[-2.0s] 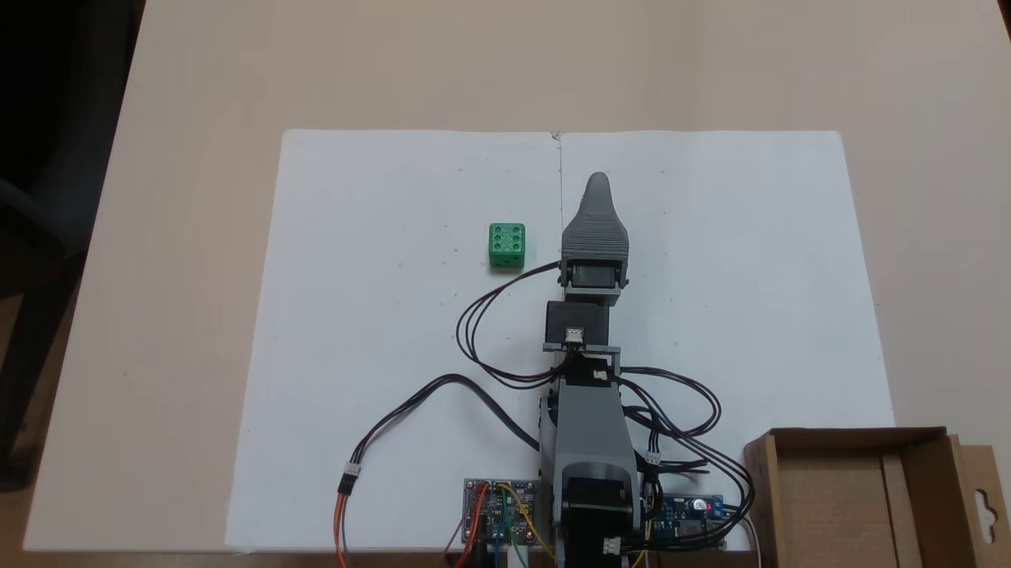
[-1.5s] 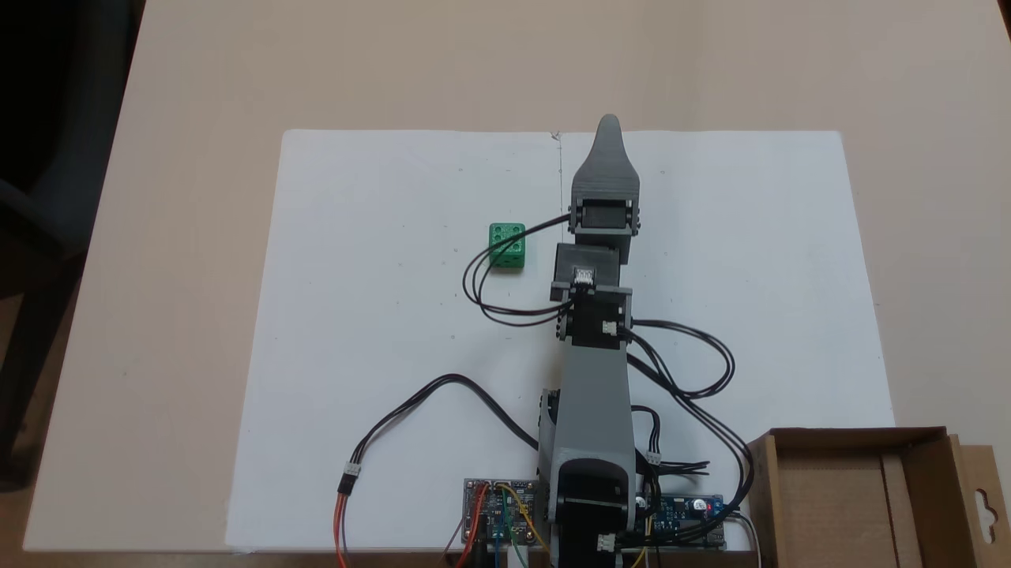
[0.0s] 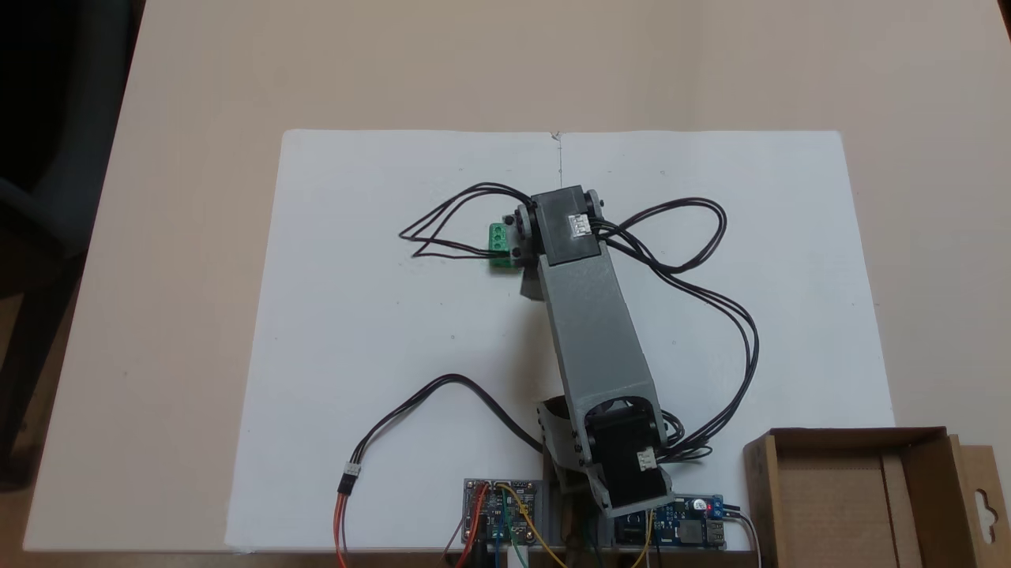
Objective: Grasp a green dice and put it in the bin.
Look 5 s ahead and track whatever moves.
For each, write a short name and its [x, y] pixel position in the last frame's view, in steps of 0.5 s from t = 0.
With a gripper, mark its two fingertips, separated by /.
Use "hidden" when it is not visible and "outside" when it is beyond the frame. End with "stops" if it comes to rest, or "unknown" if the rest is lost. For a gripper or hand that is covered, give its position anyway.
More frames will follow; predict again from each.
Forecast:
gripper: [502, 201]/[534, 252] [462, 188]/[497, 230] [453, 175]/[489, 216] [460, 171]/[494, 212] [463, 178]/[495, 217] [463, 191]/[495, 228] [455, 205]/[489, 240] [459, 214]/[492, 248] [477, 223]/[500, 249] [485, 221]/[501, 239] [568, 109]/[578, 136]

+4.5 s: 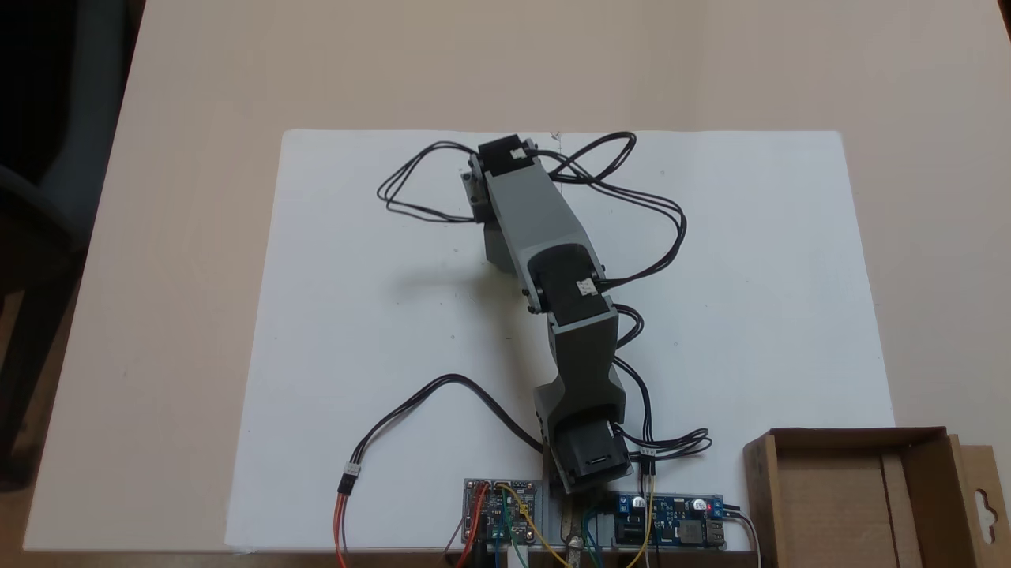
gripper: [485, 221]/[501, 239] [568, 109]/[578, 136] [796, 180]/[780, 206] [928, 342]/[890, 349] [948, 475]/[908, 461] [985, 502]/[917, 476] [994, 476]/[919, 454] [936, 221]/[869, 255] [644, 39]/[633, 106] [574, 52]/[575, 116] [576, 109]/[575, 166]

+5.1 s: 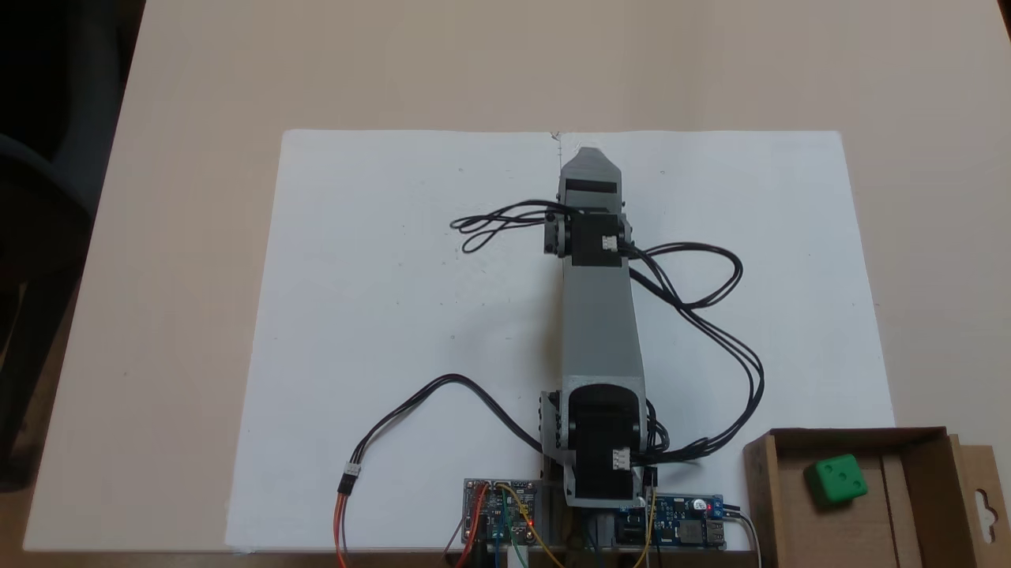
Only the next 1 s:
gripper: [575, 124]/[574, 179] [584, 198]/[580, 247] [581, 200]/[577, 237]

